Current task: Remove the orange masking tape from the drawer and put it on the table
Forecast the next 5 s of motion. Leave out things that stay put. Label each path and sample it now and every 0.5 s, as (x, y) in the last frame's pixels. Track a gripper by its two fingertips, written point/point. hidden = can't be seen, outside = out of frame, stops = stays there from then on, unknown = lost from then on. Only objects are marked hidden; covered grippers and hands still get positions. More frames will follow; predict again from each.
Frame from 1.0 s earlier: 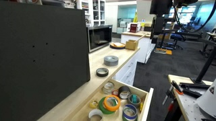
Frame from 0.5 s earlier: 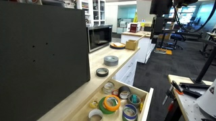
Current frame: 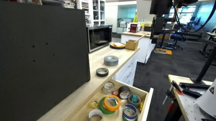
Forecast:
gripper: (152, 39)/(153, 43) (149, 42)/(151, 46) (133, 56)/(134, 64) (131, 70)/(132, 79) (131, 71)/(133, 81) (129, 84)/(132, 96) (124, 94)/(128, 107) (117, 96)/(120, 109) (113, 99)/(115, 111) (112, 102)/(114, 111) (113, 105)/(113, 108)

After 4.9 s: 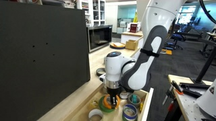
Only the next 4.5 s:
orange masking tape roll: (112, 102) (113, 102) (119, 103) (123, 93) (119, 75) (114, 64) (106, 64) (102, 67) (100, 68) (100, 68)
gripper: (112, 104)/(113, 108) (114, 107)/(114, 109) (120, 108)/(121, 111) (125, 98)/(126, 101) (120, 80)/(121, 82) (114, 68)/(114, 69) (105, 68)/(105, 69) (101, 68)/(101, 70) (102, 65)/(100, 71) (111, 65)/(111, 72)

